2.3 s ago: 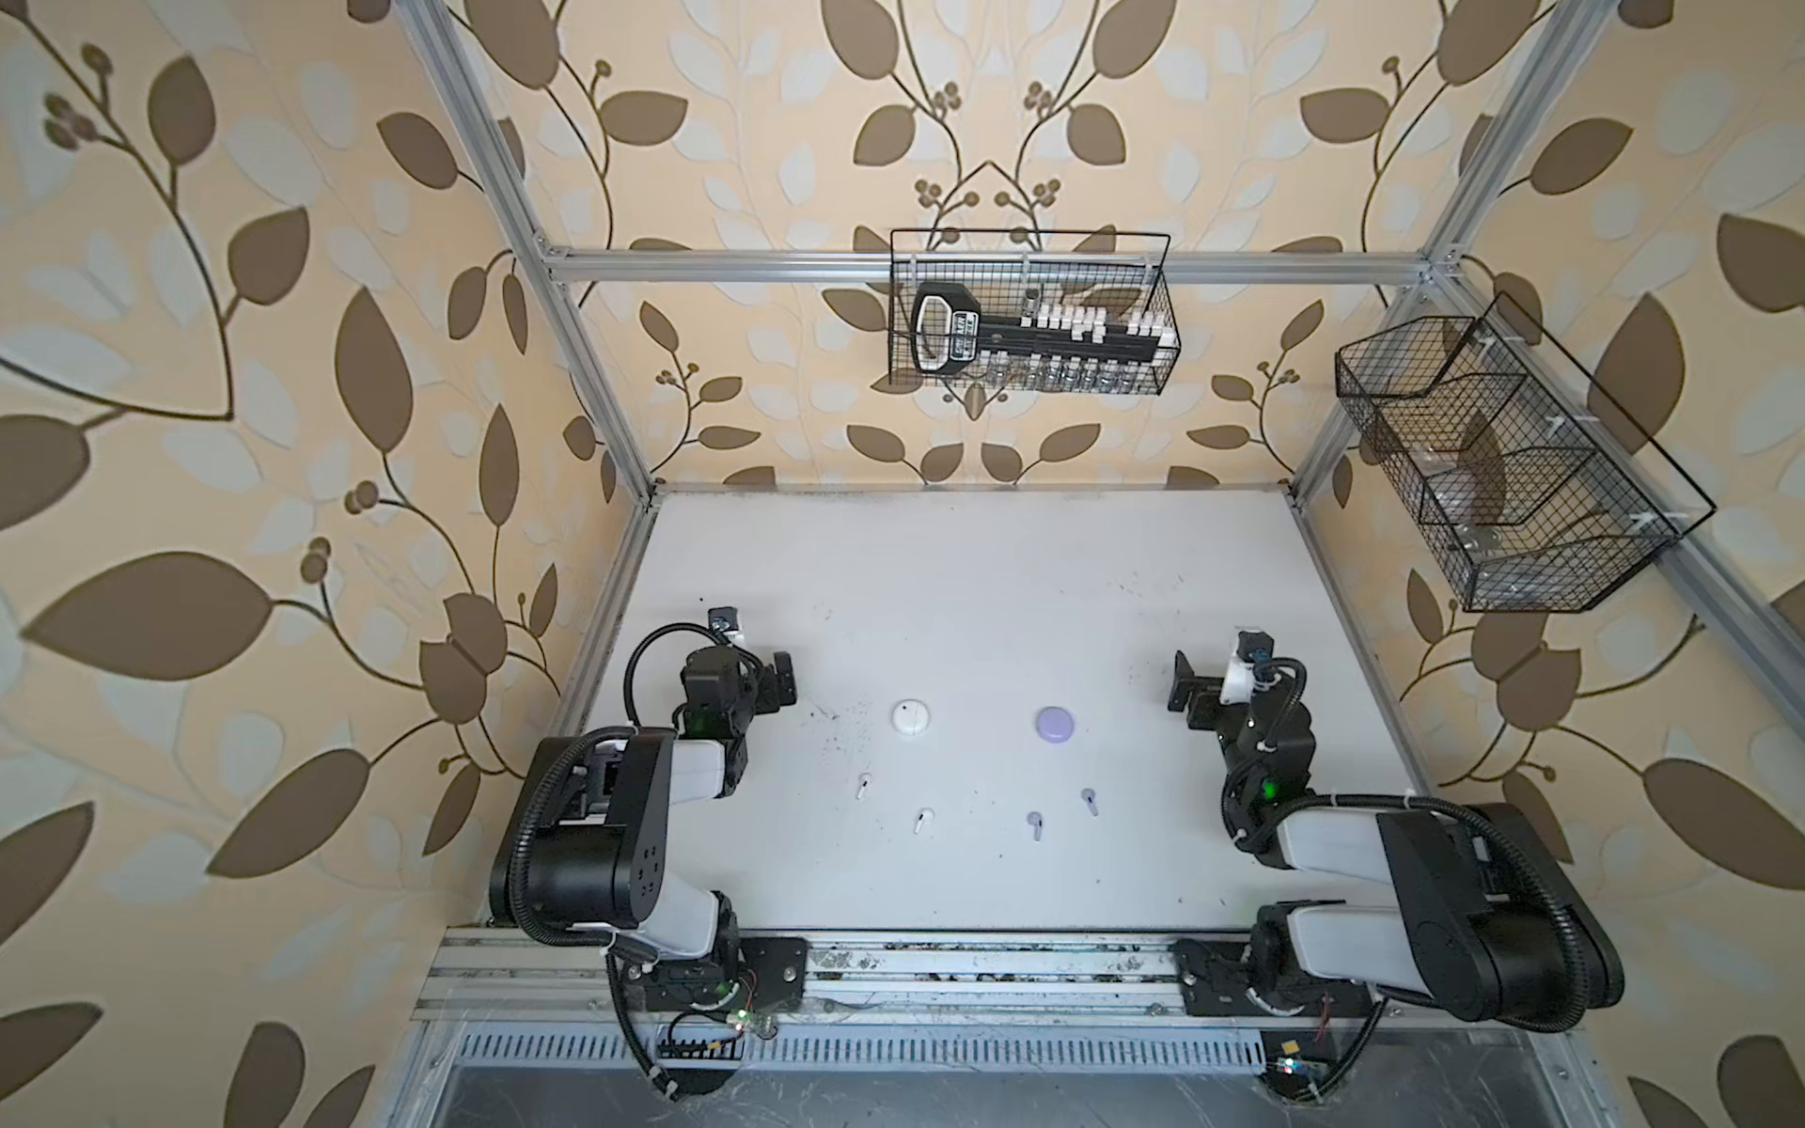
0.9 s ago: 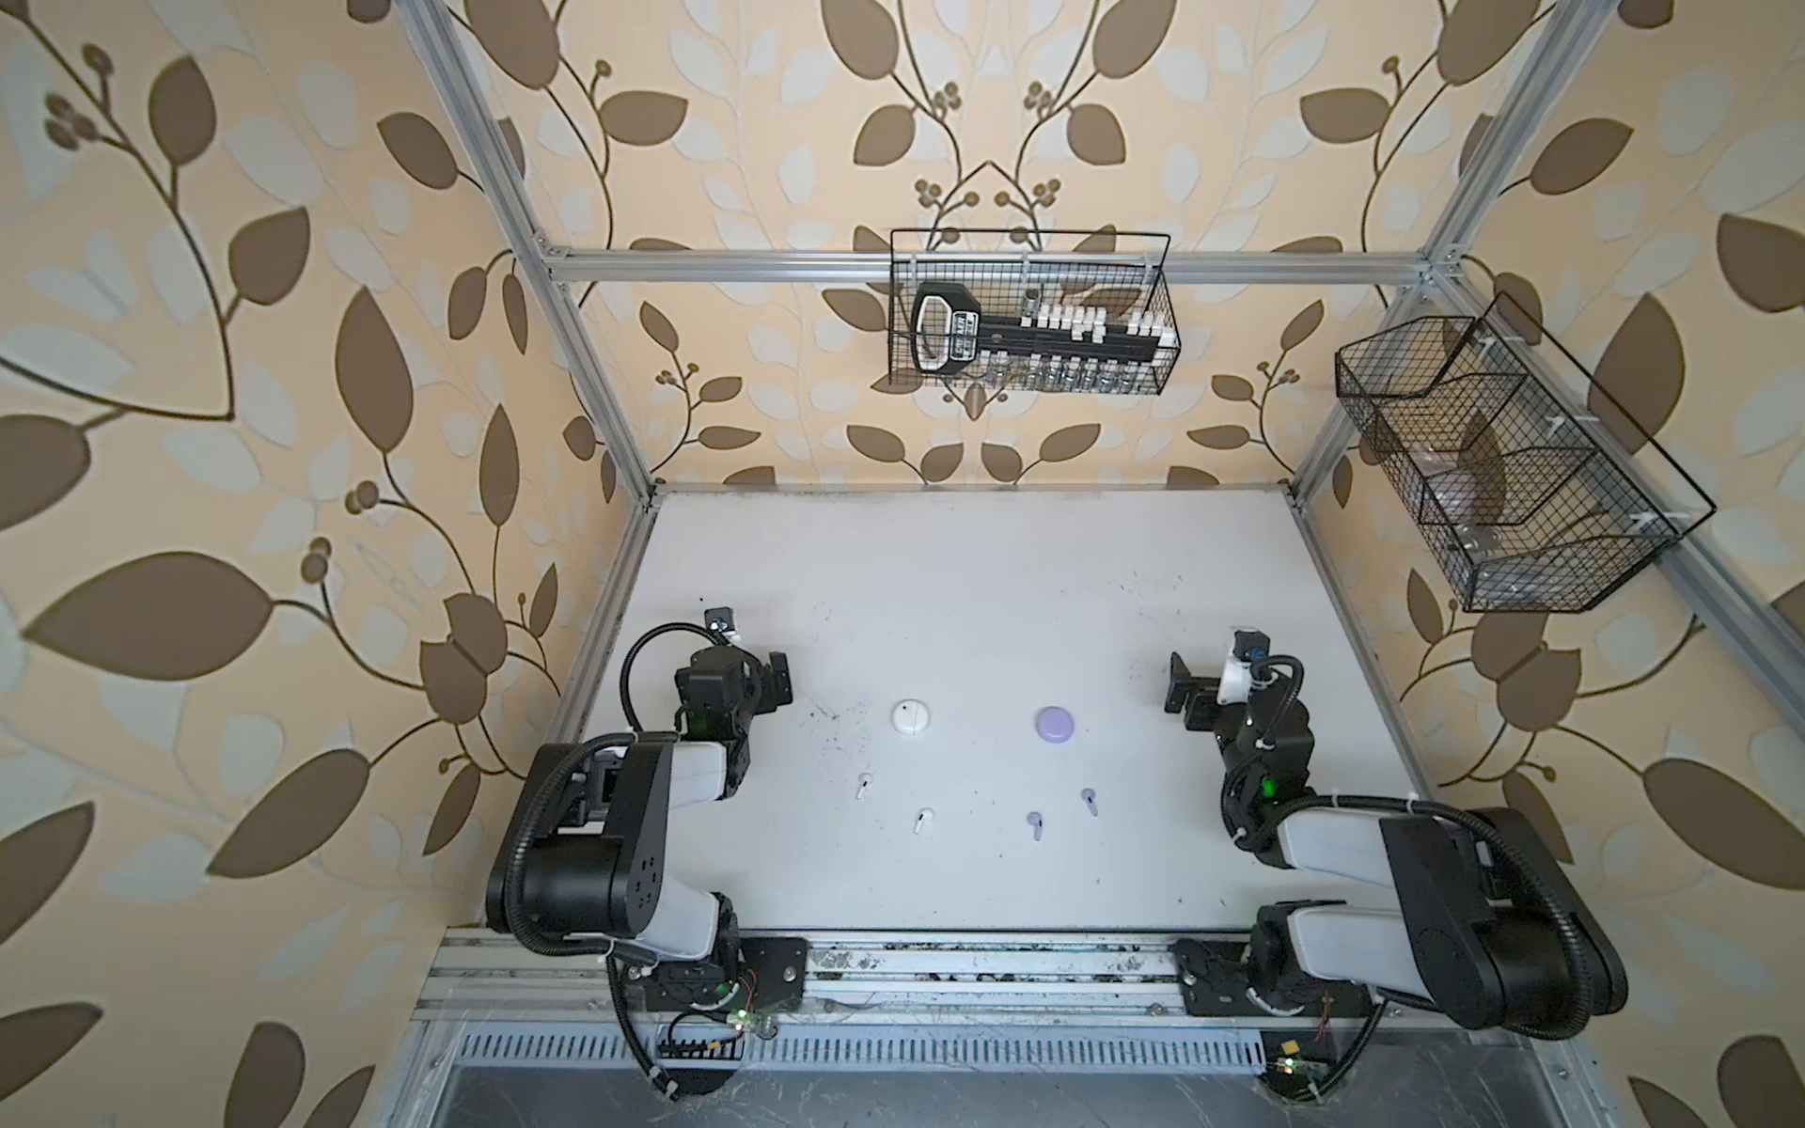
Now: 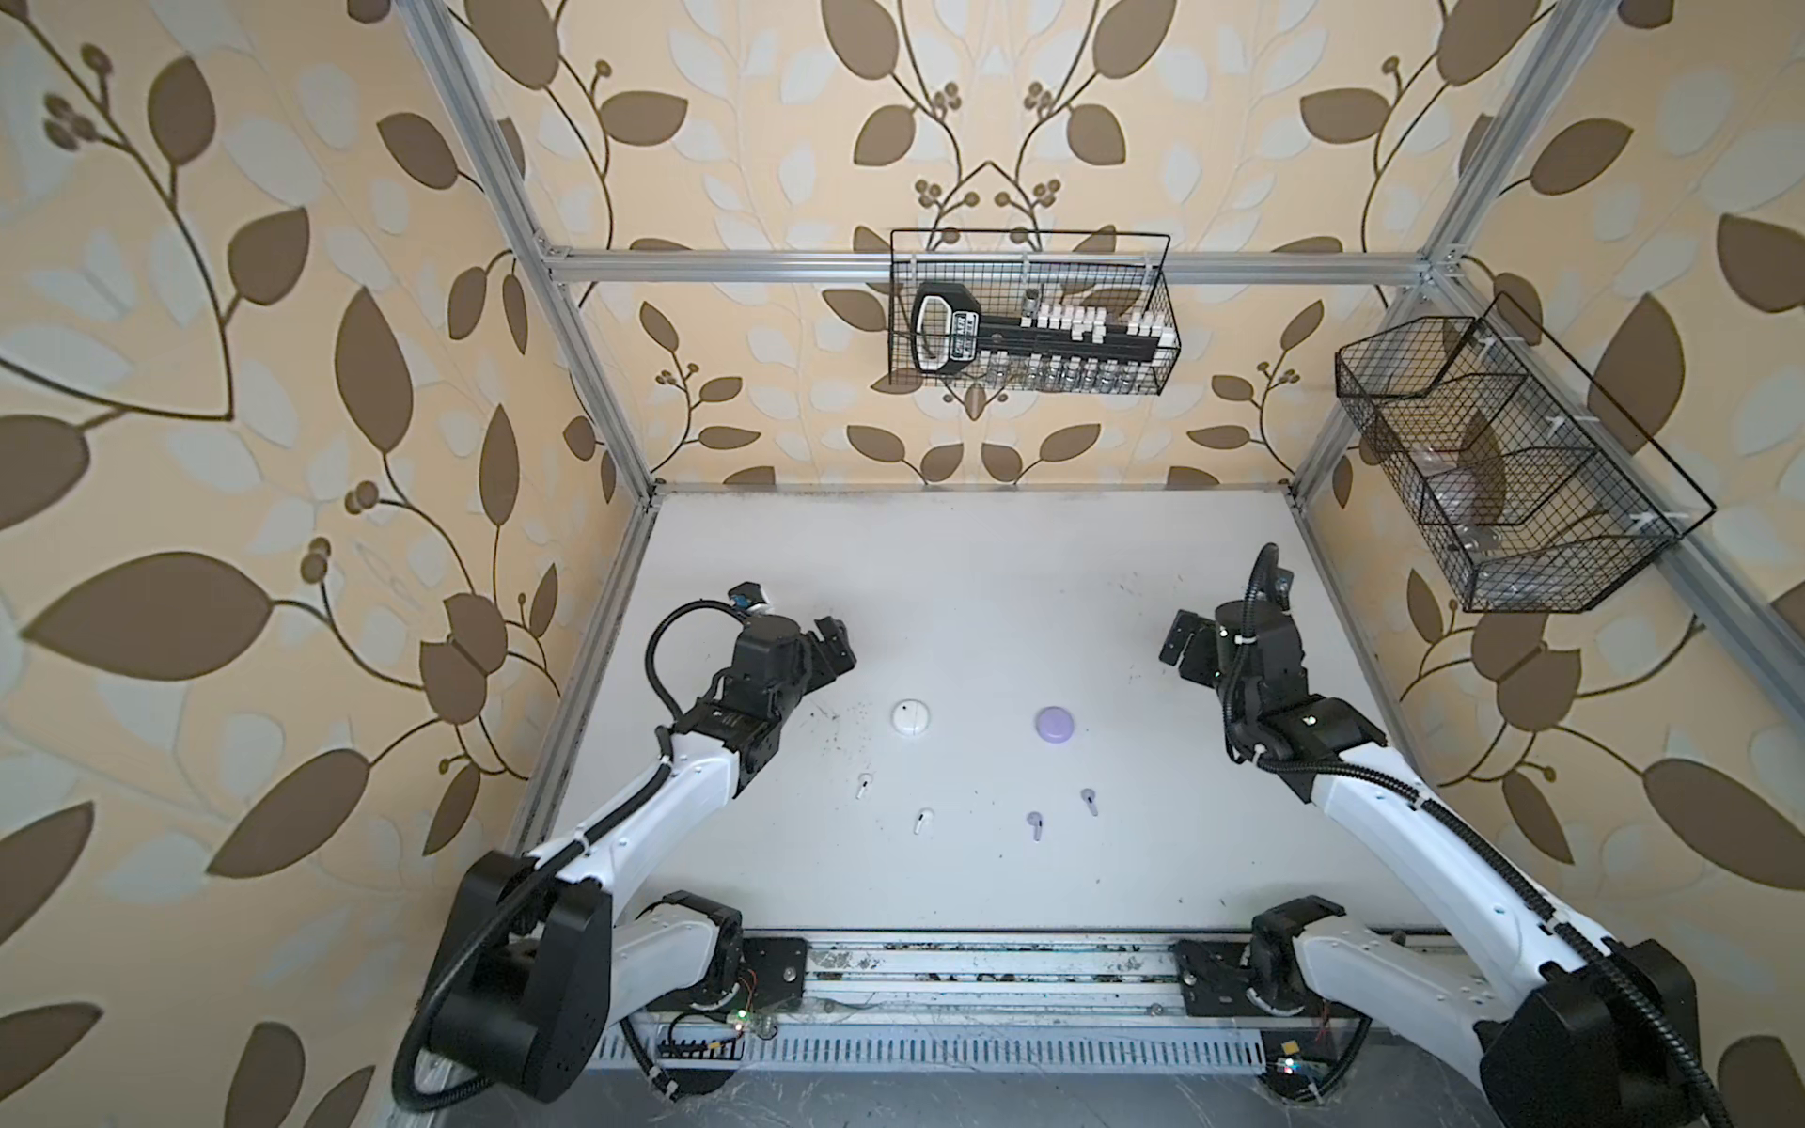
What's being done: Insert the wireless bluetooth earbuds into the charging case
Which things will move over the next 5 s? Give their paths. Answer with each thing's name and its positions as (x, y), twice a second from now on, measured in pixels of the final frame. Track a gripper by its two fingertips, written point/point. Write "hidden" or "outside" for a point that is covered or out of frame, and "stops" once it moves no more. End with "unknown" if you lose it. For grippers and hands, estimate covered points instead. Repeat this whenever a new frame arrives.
left gripper: (852, 663)/(838, 629) (939, 649)/(925, 634) (984, 685)/(976, 677) (984, 686)/(977, 678) (984, 688)/(978, 679) (985, 688)/(979, 680) (986, 688)/(980, 680) (987, 688)/(981, 680) (1006, 691)/(1001, 683) (1027, 700)/(1024, 689) (1038, 716)/(1041, 700)
right gripper: (1162, 660)/(1179, 620) (1094, 702)/(1094, 663) (1049, 739)/(1046, 702) (1045, 744)/(1042, 707) (1040, 748)/(1037, 712) (1038, 750)/(1036, 714) (1040, 750)/(1037, 715) (1041, 750)/(1038, 716) (1037, 750)/(1051, 723) stops

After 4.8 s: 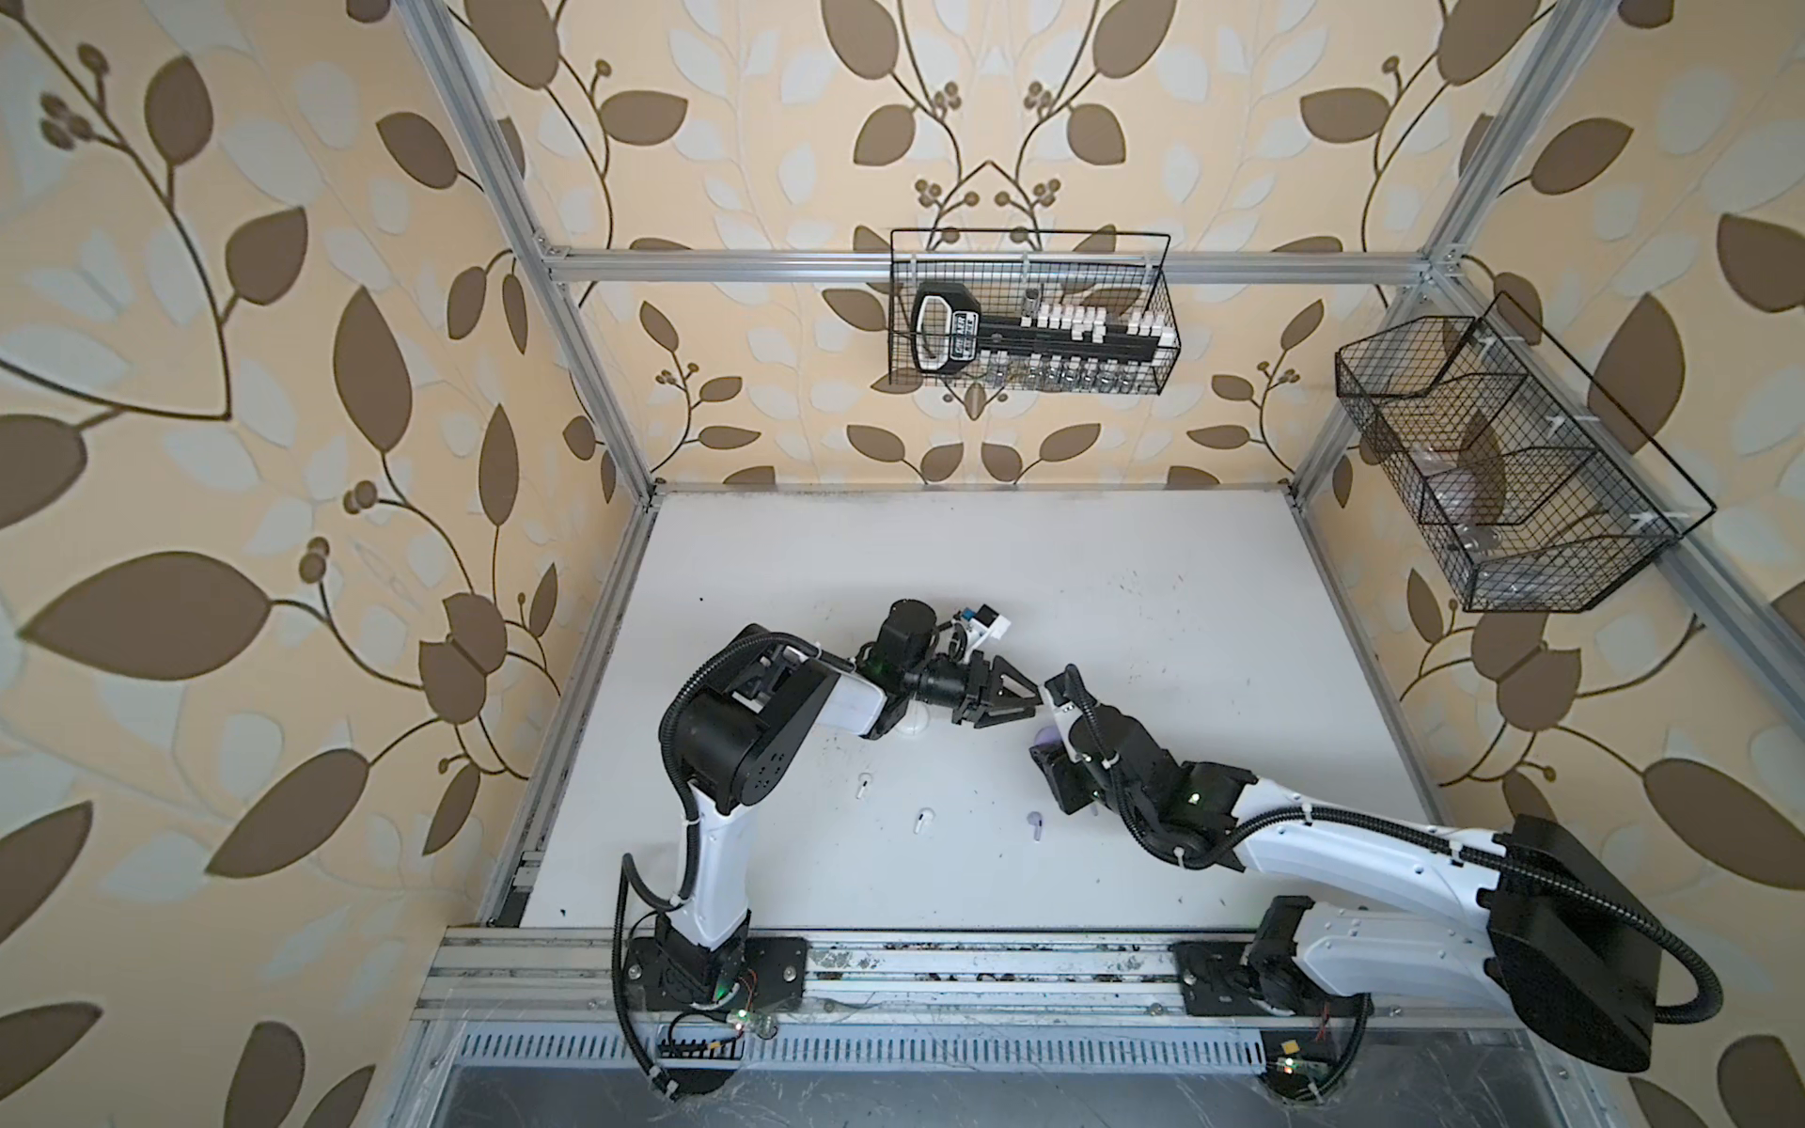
left gripper: (1035, 711)/(1038, 694) (1042, 724)/(1045, 709) (1048, 737)/(1053, 724) (1052, 744)/(1058, 733) (1052, 746)/(1059, 734) (1049, 751)/(1057, 741) (1041, 758)/(1047, 749) (1030, 753)/(1034, 744) (1018, 761)/(1021, 752) (1019, 770)/(1022, 762) (1021, 777)/(1024, 768)
right gripper: (1032, 750)/(1060, 730) (1036, 750)/(1063, 733) (1039, 750)/(1065, 735) (1041, 750)/(1066, 736) (1041, 750)/(1067, 737) (1056, 750)/(1076, 740) (1084, 753)/(1090, 744) (1077, 767)/(1082, 759) (1065, 777)/(1071, 768) (1049, 782)/(1055, 774) (1037, 784)/(1042, 775)

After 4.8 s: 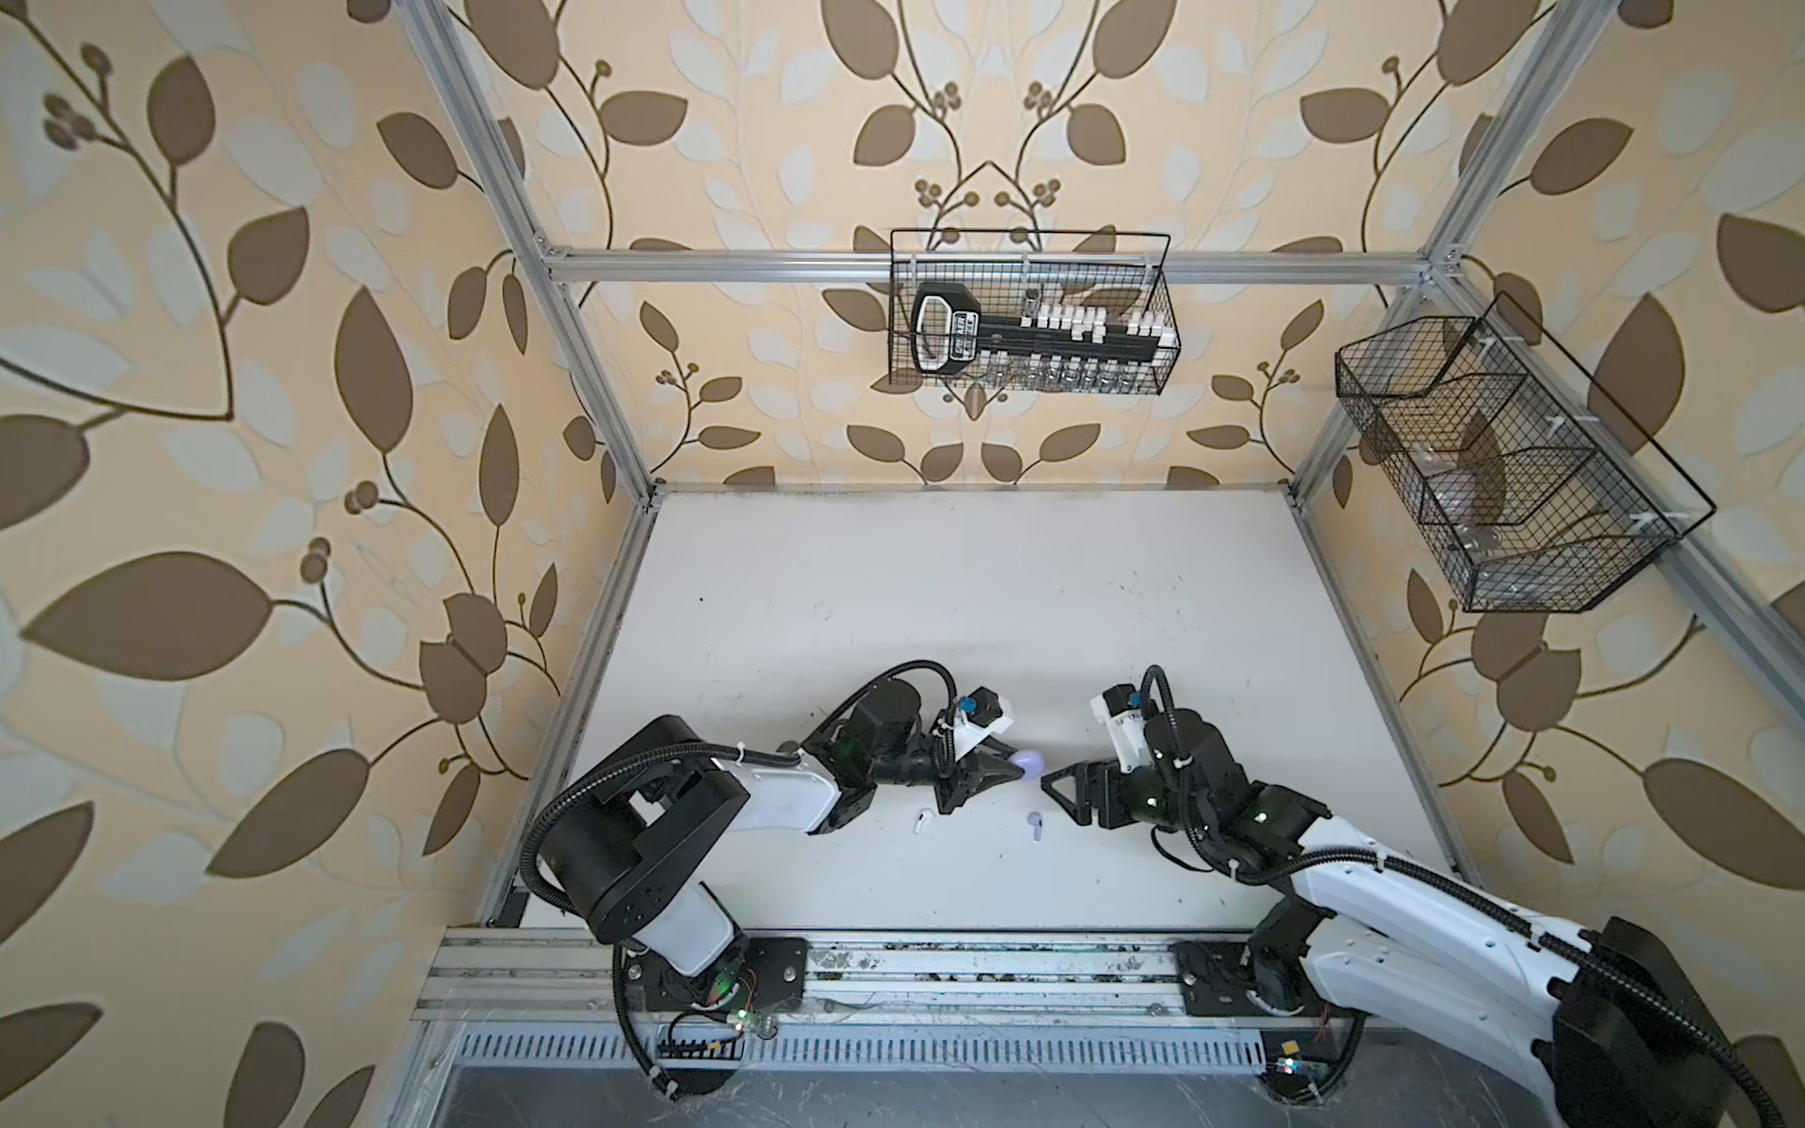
right gripper: (1041, 784)/(1046, 775) (1035, 781)/(1040, 773) (1050, 768)/(1055, 761) (1075, 774)/(1080, 764) (1080, 794)/(1080, 775) (1077, 807)/(1075, 781) stops

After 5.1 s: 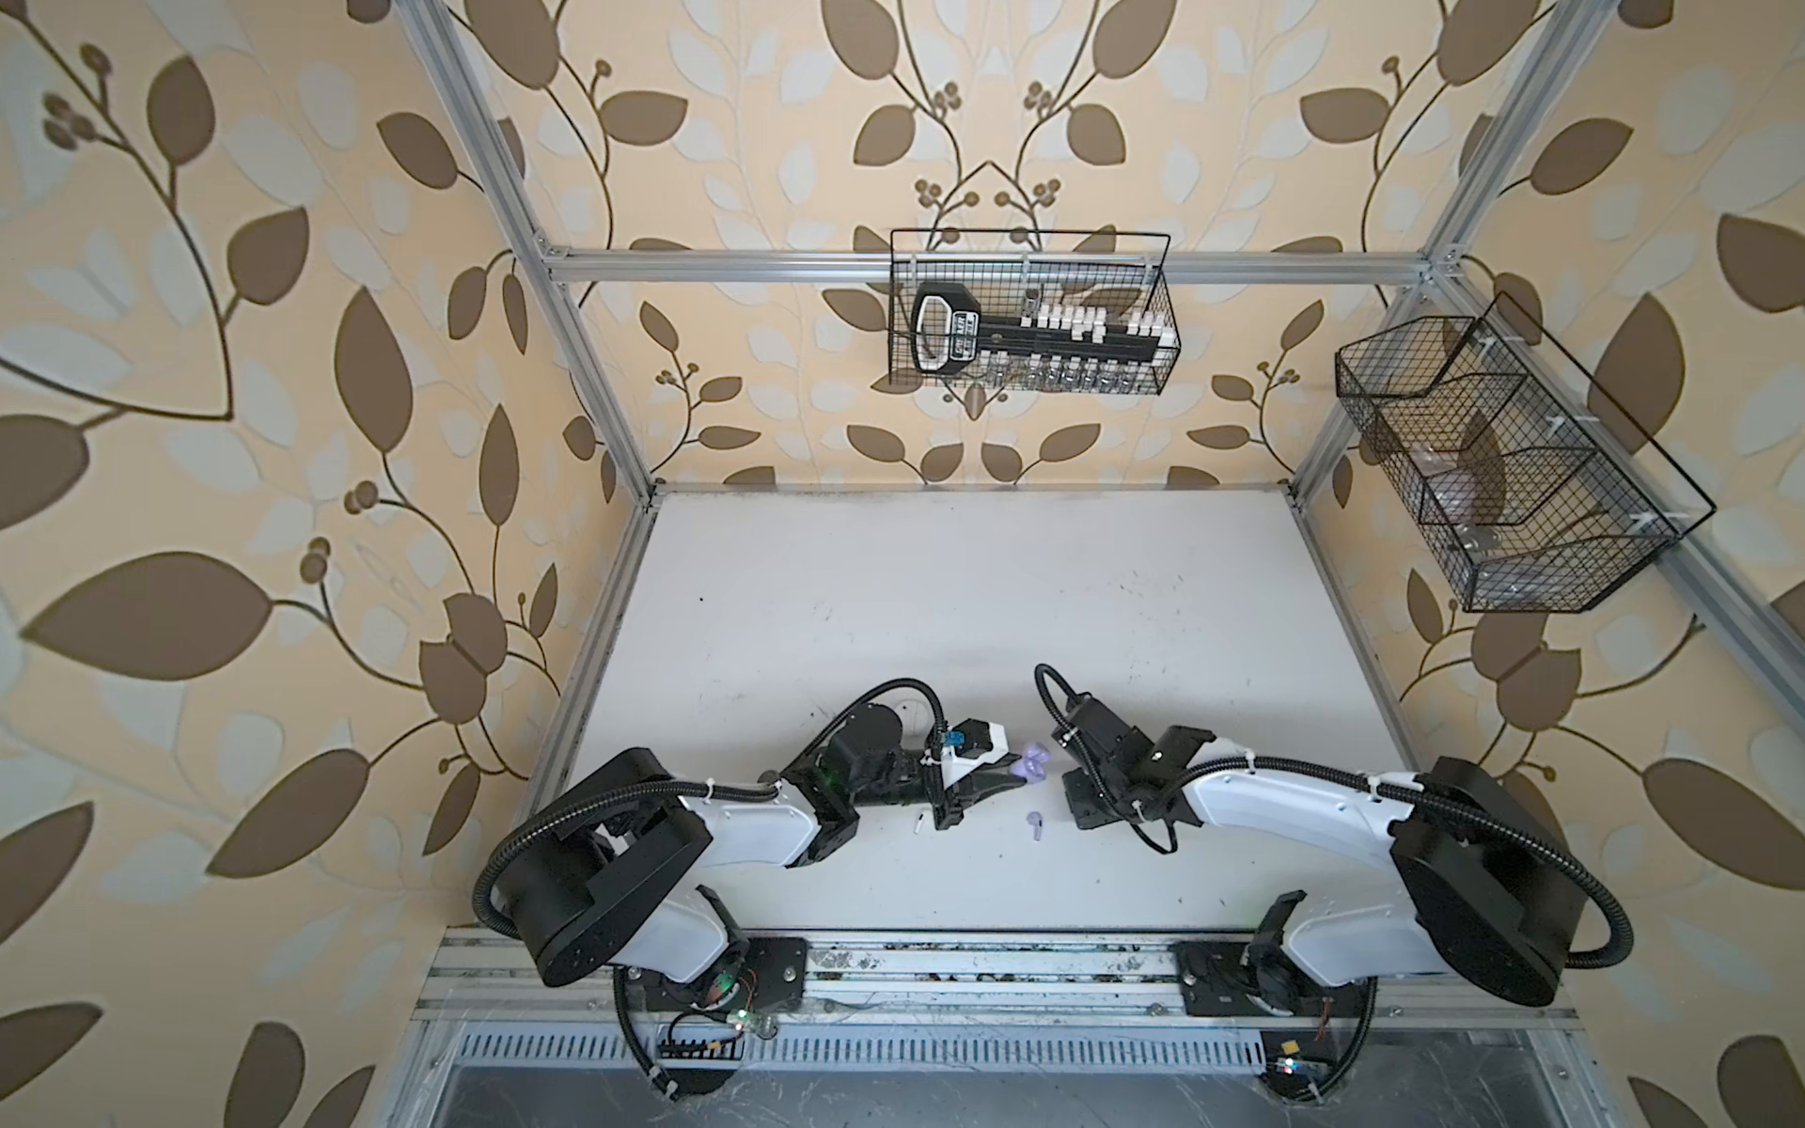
purple charging case: (1029, 761) (1028, 757) (1026, 751) (1018, 739) (1013, 735) stops
left gripper: (1027, 778)/(1024, 764) (1027, 772)/(1019, 757) (1026, 765)/(1014, 748) (1018, 753)/(1007, 736) (1014, 749)/(1003, 733) stops
right gripper: (1080, 801)/(1080, 792) (1082, 774)/(1083, 765) (1080, 747)/(1083, 739) (1055, 725)/(1058, 716) (1039, 723)/(1042, 715) (1024, 722)/(1027, 714) stops

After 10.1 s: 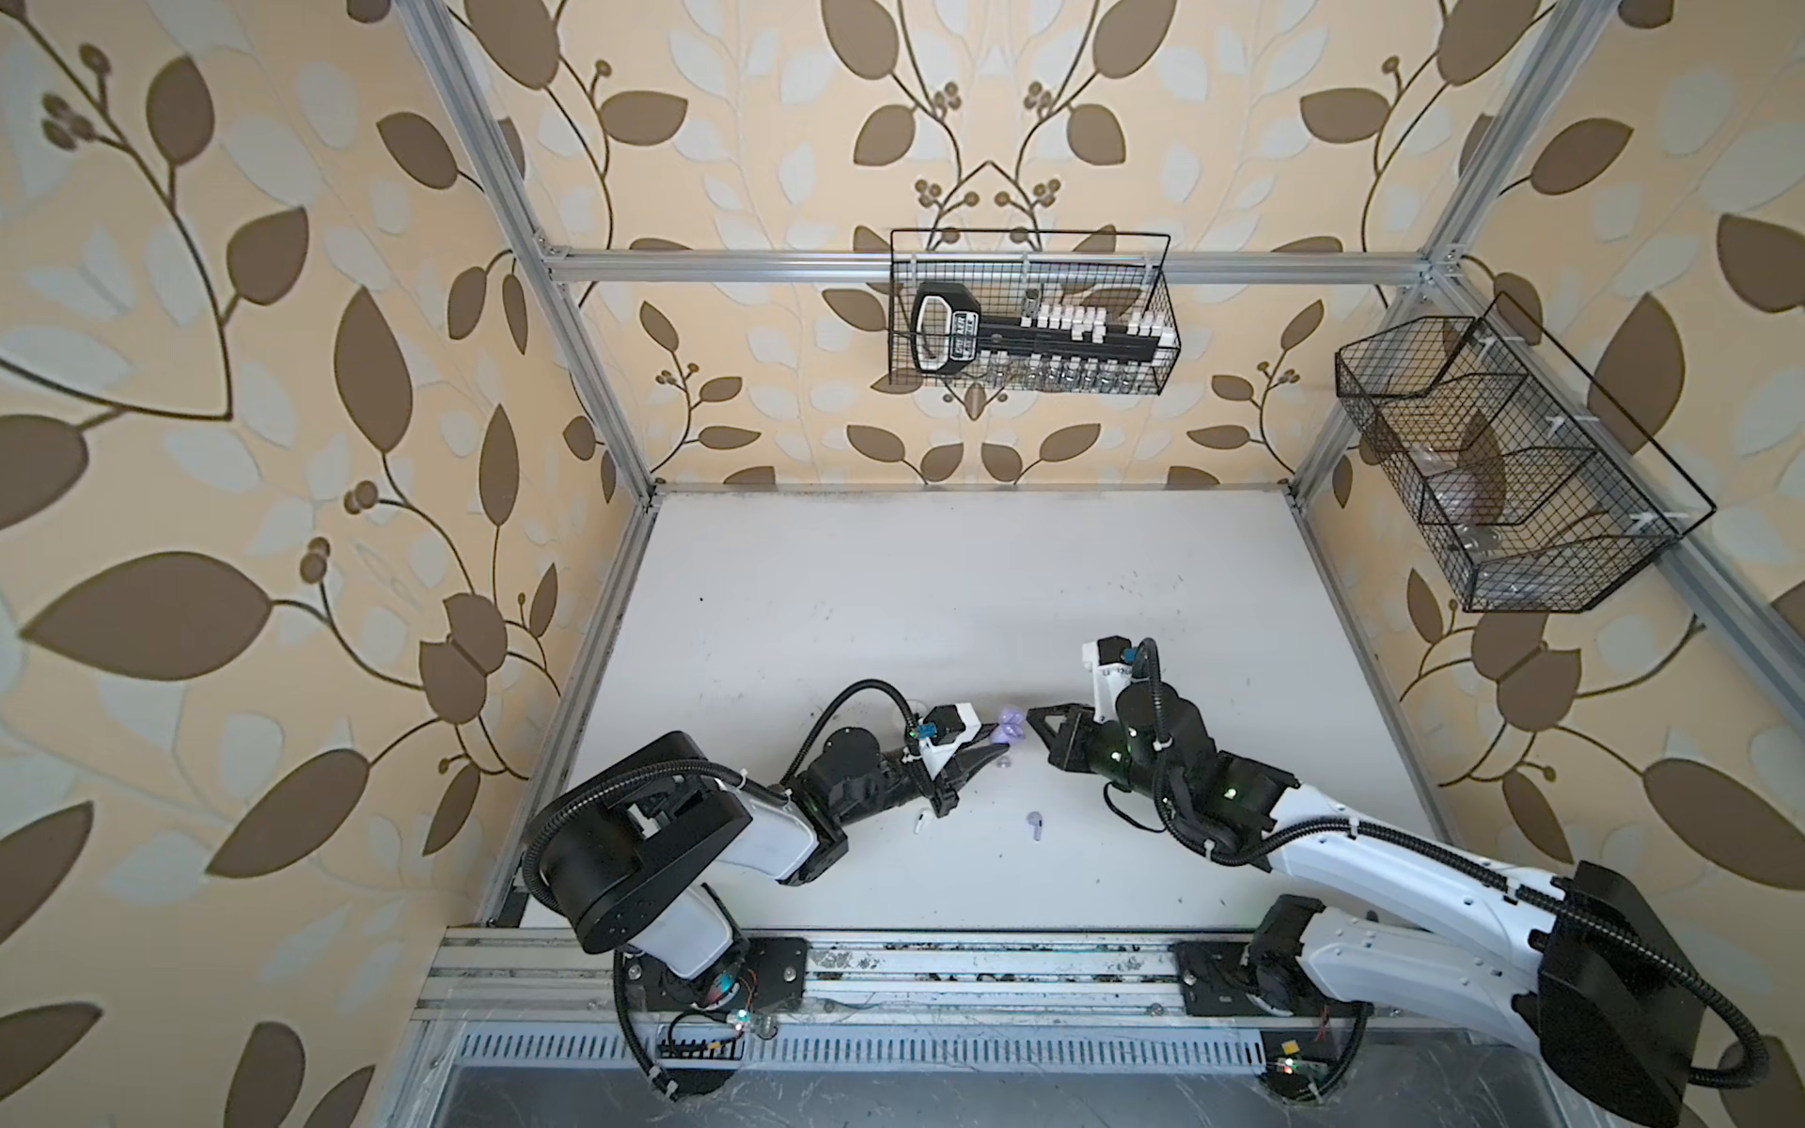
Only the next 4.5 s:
purple charging case: (1007, 728) (973, 702) (941, 680) stops
purple earbud: (1010, 733) (998, 784) hidden hidden hidden hidden hidden hidden hidden hidden
left gripper: (1010, 744)/(996, 728) (979, 719)/(962, 708) (950, 697)/(933, 685) stops
right gripper: (1027, 716)/(1029, 708) (1024, 750)/(1029, 742) (997, 784)/(1003, 766) (992, 794)/(995, 774) (1001, 790)/(1000, 770) (1023, 785)/(1020, 766) (1034, 782)/(1031, 764) (1024, 781)/(1021, 767) (1034, 781)/(1032, 769) (1053, 783)/(1055, 774)

